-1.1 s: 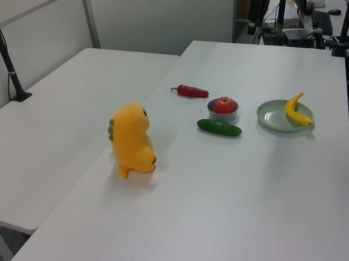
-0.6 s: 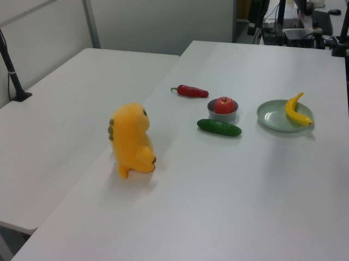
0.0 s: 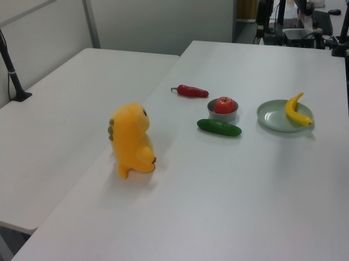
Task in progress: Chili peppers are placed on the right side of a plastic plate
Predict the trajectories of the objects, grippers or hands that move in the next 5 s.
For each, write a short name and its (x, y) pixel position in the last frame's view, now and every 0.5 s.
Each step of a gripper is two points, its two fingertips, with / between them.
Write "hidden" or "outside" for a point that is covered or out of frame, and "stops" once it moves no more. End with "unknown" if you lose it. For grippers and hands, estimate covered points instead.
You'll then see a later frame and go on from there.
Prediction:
red chili pepper: (191, 91) (191, 91) (191, 91) (191, 91) (191, 91) (191, 91) (191, 91) (191, 88) (191, 79) (202, 55) (223, 51)
gripper: (263, 29)/(258, 37) (264, 30)/(259, 38) (241, 31)/(234, 40) (214, 32)/(204, 41) (196, 58)/(186, 67) (193, 74)/(184, 84) (194, 84)/(185, 95) (191, 90)/(187, 96) (189, 77)/(185, 82) (201, 54)/(196, 58) (220, 50)/(215, 54)

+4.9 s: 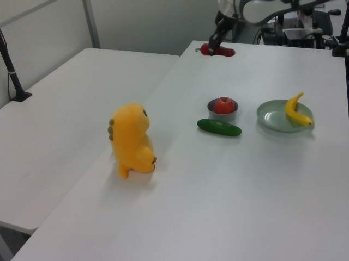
red chili pepper: (216, 51) (247, 52) (279, 64) (294, 73) (298, 82) (296, 90) (294, 93) stops
gripper: (216, 50)/(211, 55) (242, 51)/(239, 56) (278, 66)/(278, 71) (294, 73)/(294, 78) (296, 80)/(297, 85) (293, 89)/(294, 94) (292, 92)/(293, 97) (293, 92)/(293, 101) (284, 54)/(279, 63) (282, 25)/(272, 30) (274, 28)/(263, 34)

